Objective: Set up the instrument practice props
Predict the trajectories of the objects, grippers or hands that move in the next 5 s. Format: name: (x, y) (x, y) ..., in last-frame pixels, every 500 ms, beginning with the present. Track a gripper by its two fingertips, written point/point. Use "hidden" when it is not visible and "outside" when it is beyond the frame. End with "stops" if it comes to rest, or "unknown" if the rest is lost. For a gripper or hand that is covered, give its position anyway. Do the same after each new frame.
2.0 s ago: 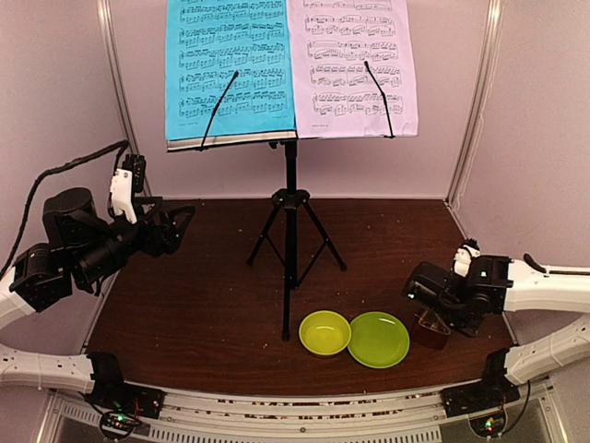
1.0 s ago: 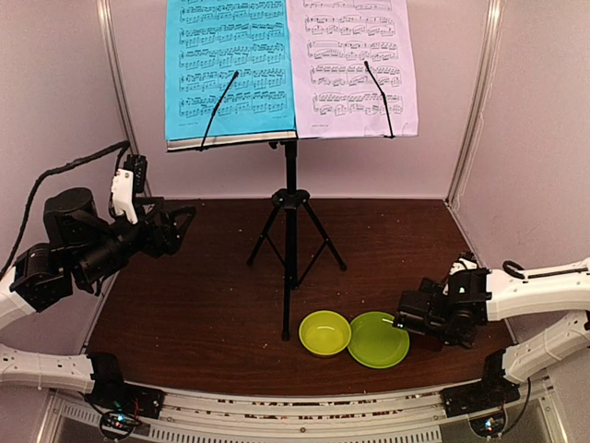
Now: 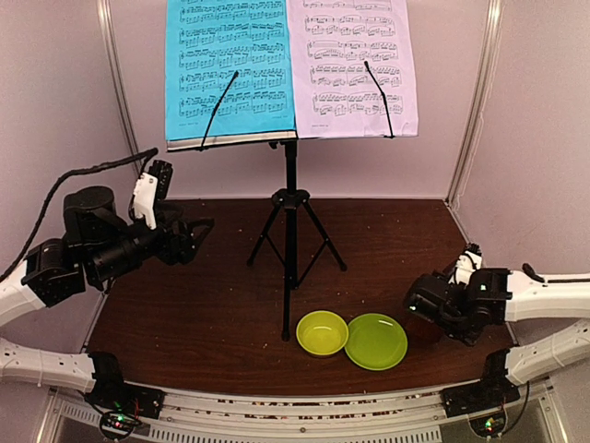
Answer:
wooden metronome: (426, 319) (415, 297) (400, 280) (386, 285) (371, 291) (356, 296) (335, 299) (315, 302) (271, 316) hidden hidden
clear plastic metronome cover: hidden hidden (416, 277) (405, 280) (393, 283) (380, 286) (357, 289) (335, 293) (277, 307) hidden hidden
robot's left gripper: (184, 208)/(212, 222) (229, 233)/(248, 255) (283, 276)/(294, 299) (302, 282)/(321, 327) (313, 288)/(331, 332) (318, 295)/(332, 331) (317, 298)/(329, 328) (256, 268)/(279, 306) (181, 251)/(210, 264) (176, 263)/(207, 274) (172, 261)/(203, 270)
robot's right gripper: (435, 277)/(461, 288) (431, 258)/(456, 265) (396, 258)/(420, 256) (372, 267)/(390, 259) (357, 271)/(373, 262) (353, 274)/(367, 264) (352, 275)/(366, 265) (319, 279)/(340, 268) (249, 294)/(279, 281) (223, 298)/(255, 289) (225, 301)/(256, 297)

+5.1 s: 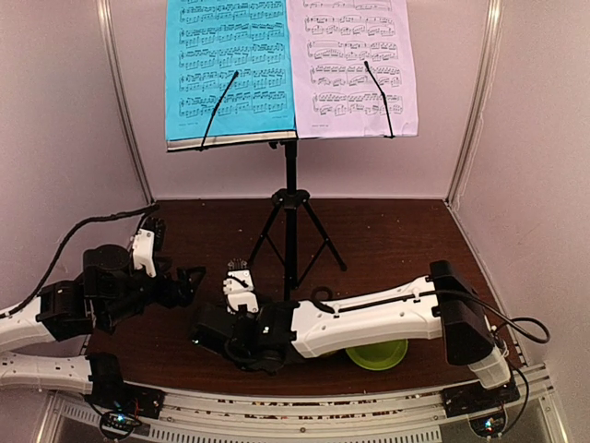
wooden metronome: hidden hidden (245, 331) (245, 331) (245, 331) (243, 331) (225, 329) (223, 310) (228, 288) (237, 282) (238, 278)
clear plastic metronome cover: hidden hidden (242, 323) (242, 323) (242, 323) (240, 323) (221, 320) (213, 310) (212, 293) stops
robot's left gripper: (172, 260)/(204, 269) (171, 253)/(204, 261) (189, 255)/(224, 259) (220, 295)/(258, 291) (221, 312)/(255, 308) (219, 313)/(253, 307) (206, 309)/(235, 308) (204, 289)/(229, 301) (206, 266)/(230, 291) (212, 260)/(232, 293) (214, 256)/(233, 294)
robot's right gripper: (225, 301)/(256, 298) (215, 301)/(261, 297) (252, 269)/(303, 264) (289, 271)/(334, 266) (291, 271)/(335, 268) (292, 271)/(335, 268) (287, 284)/(329, 275) (275, 312)/(301, 293) (260, 320)/(273, 308) (257, 321)/(267, 308) (263, 311)/(270, 301)

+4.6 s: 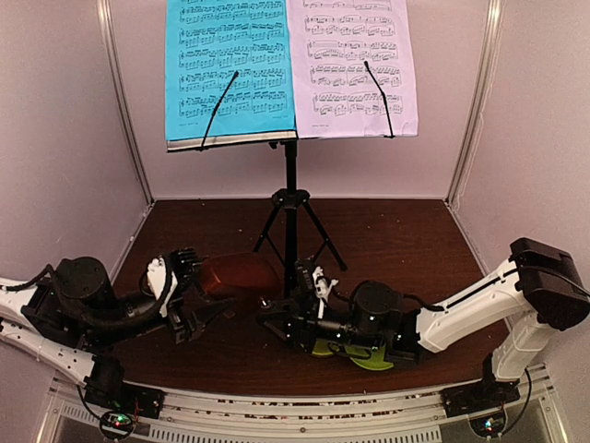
wooden metronome: (238, 281) (239, 278) (239, 274) (239, 273) (237, 274) (236, 271) (241, 272) (243, 271) (244, 261) (243, 256) (240, 249)
clear plastic metronome cover: (214, 295) (215, 294) (217, 292) (218, 291) (218, 291) (216, 291) (219, 293) (221, 292) (219, 283) (217, 278) (212, 274)
robot's left gripper: (214, 261)/(233, 297) (214, 255)/(233, 293) (213, 251)/(232, 289) (215, 254)/(233, 294) (216, 260)/(233, 299) (213, 254)/(228, 297) (219, 255)/(232, 301) (221, 253)/(234, 299) (221, 244)/(237, 291) (220, 239)/(237, 286) (215, 233)/(234, 280)
robot's right gripper: (259, 318)/(268, 306) (264, 309)/(271, 300) (265, 308)/(271, 300) (266, 309)/(272, 301) (266, 308)/(272, 299) (267, 310)/(273, 298) (266, 311)/(273, 299) (265, 305)/(270, 295) (266, 295)/(270, 289) (269, 285)/(269, 285) (269, 280)/(269, 280)

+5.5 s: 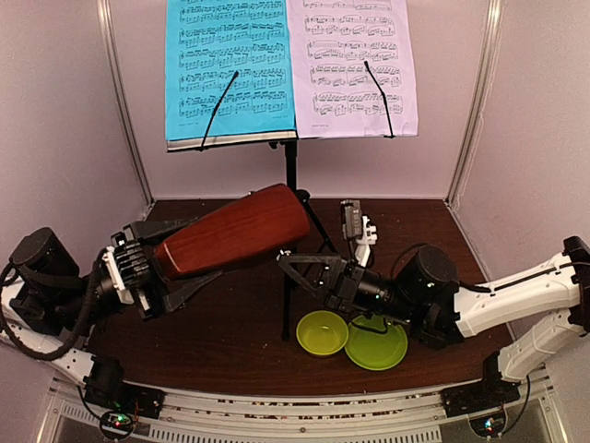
wooden metronome: (236, 232) (237, 226) (222, 242) (208, 258) (212, 280) (236, 300) (249, 307) (246, 318) (244, 326) stops
clear plastic metronome cover: (208, 264) (207, 262) (198, 260) (189, 257) (200, 274) (225, 289) (238, 293) (233, 305) (229, 315) (226, 319) (225, 319)
robot's left gripper: (198, 222)/(218, 270) (192, 220)/(213, 268) (189, 216)/(211, 263) (188, 222)/(210, 258) (196, 251)/(219, 269) (219, 266)/(240, 280) (235, 275)/(255, 288) (232, 284)/(249, 297) (226, 289)/(247, 309) (213, 285)/(230, 302) (220, 293)/(234, 308)
robot's right gripper: (282, 257)/(282, 257) (286, 251)/(286, 251) (284, 244)/(284, 244) (282, 250)/(284, 249) (283, 276)/(296, 266) (282, 282)/(298, 270) (281, 285)/(299, 272) (273, 285)/(293, 270) (252, 286)/(277, 272) (236, 287)/(262, 276) (236, 292)/(259, 285)

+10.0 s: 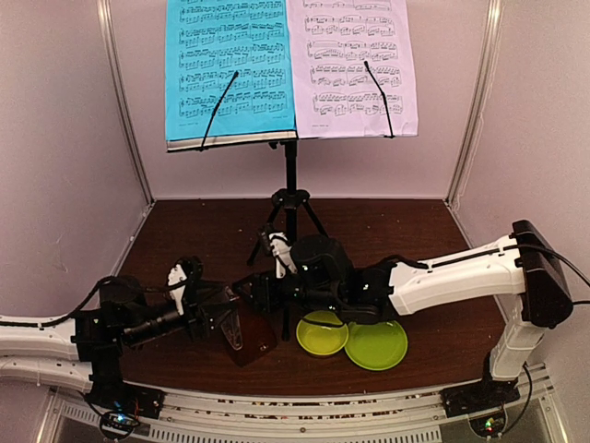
clear plastic metronome cover: (230, 318) (230, 319) (223, 314) (203, 292) hidden hidden (151, 228) (151, 228) (151, 228) (140, 230) (132, 252)
robot's left gripper: (223, 285)/(236, 304) (225, 289)/(233, 301) (216, 291)/(224, 303) (198, 260)/(201, 262) (173, 256)/(190, 259) (147, 235)/(171, 231) (143, 204)/(166, 195) (132, 200)/(156, 192) (135, 217)/(156, 206) (143, 227)/(162, 217) (160, 209)/(180, 200)

